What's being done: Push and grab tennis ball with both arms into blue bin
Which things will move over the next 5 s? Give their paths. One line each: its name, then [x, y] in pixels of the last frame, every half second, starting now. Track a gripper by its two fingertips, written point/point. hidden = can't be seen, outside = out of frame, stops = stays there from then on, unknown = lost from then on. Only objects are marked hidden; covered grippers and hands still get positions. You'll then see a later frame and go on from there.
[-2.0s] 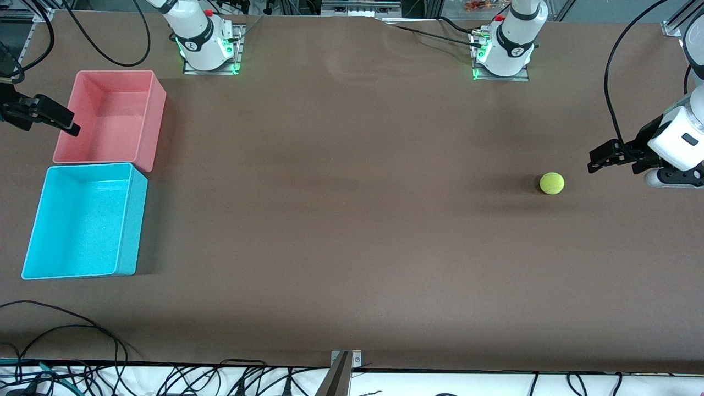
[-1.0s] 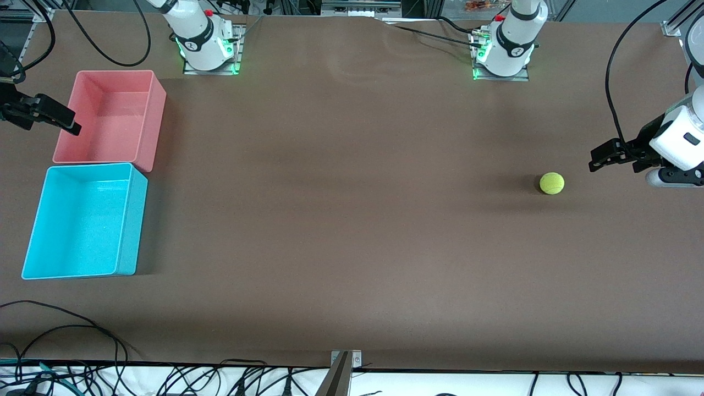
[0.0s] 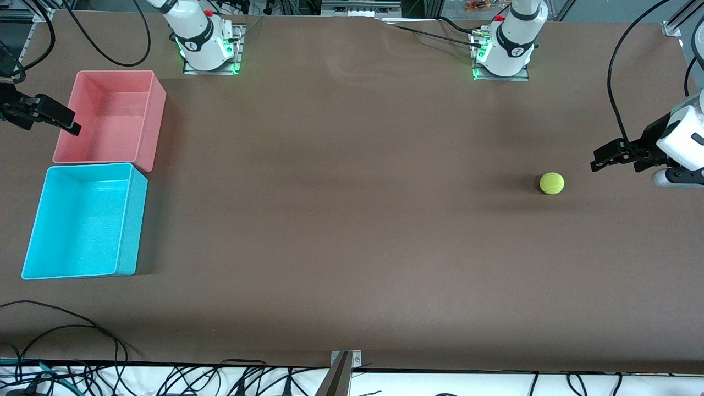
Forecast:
robot's left gripper: [594, 167]/[634, 168] [595, 167]/[634, 168] [597, 167]/[636, 167] [599, 167]/[639, 167] [599, 167]/[638, 167] [617, 171]/[629, 169] [644, 173]/[644, 173] [642, 177]/[642, 177] [607, 184]/[607, 184] [589, 181]/[589, 181] [584, 179]/[584, 179]

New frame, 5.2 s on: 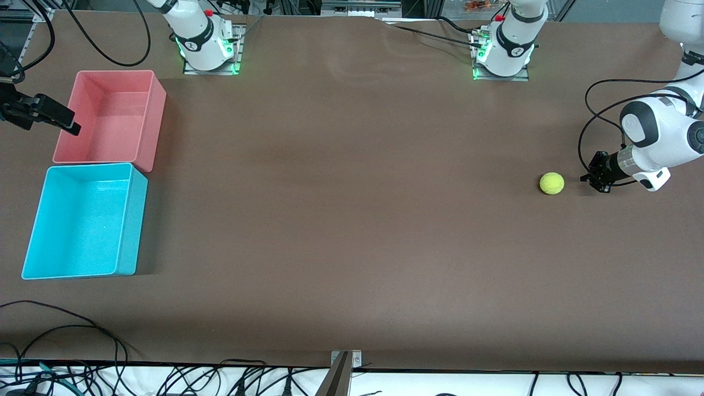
yellow tennis ball: [552, 184] [516, 187] [451, 196] [375, 207] [299, 219] [242, 229] [192, 238] [161, 246] [152, 251] stops
robot's left gripper: [582, 180]/[582, 180] [538, 184]/[538, 184] [471, 184]/[471, 184] [514, 197]/[514, 197] [590, 213]/[591, 211] [606, 219]/[624, 205] [617, 213]/[653, 208] [607, 211]/[645, 211] [579, 204]/[619, 206] [581, 190]/[624, 195] [583, 185]/[626, 191]
robot's right gripper: [32, 126]/[76, 131] [32, 126]/[76, 131] [32, 126]/[75, 131] [38, 128]/[82, 132] [85, 164]/[126, 164] [120, 209]/[156, 207] [141, 230]/[174, 228] [153, 246]/[185, 242] [144, 248]/[177, 244] [142, 256]/[175, 251] [137, 259]/[171, 253]

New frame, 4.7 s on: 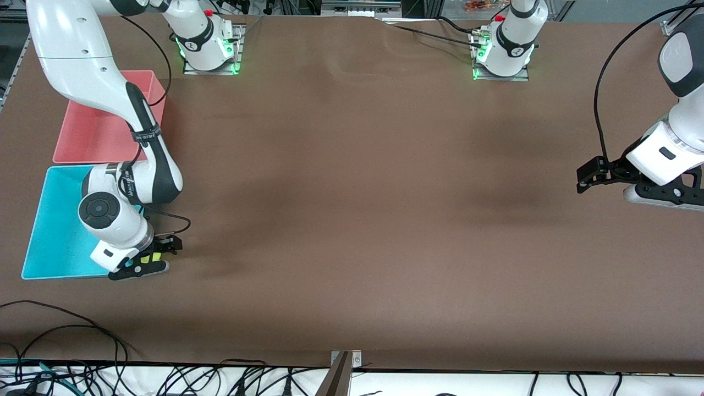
yellow tennis ball: [151, 253] [151, 253] [151, 253] [149, 255] [154, 254] [152, 254] [140, 250] [105, 214] [86, 194] [98, 183] [109, 183]
robot's left gripper: [580, 189]/[624, 195] [583, 183]/[626, 189] [581, 181]/[624, 188] [584, 176]/[627, 182] [582, 175]/[625, 179] [583, 175]/[625, 178] stops
robot's right gripper: [140, 258]/[173, 252] [133, 259]/[166, 252] [134, 258]/[166, 252] [135, 259]/[156, 255] [141, 256]/[168, 250] [147, 258]/[167, 254] [130, 257]/[152, 253] [96, 217]/[120, 214] [81, 198]/[103, 195] [94, 187]/[113, 184] [105, 187]/[124, 186]

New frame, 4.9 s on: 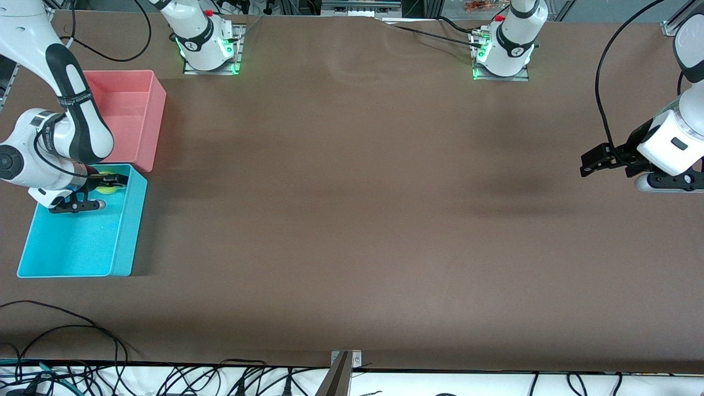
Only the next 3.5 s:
robot's right gripper: [105, 187]/[123, 185] [97, 191]/[126, 189] [65, 191]/[98, 189] [39, 199]/[78, 196] [23, 186]/[66, 184] outside/[46, 167] [23, 142]/[71, 138] [24, 138]/[70, 134]

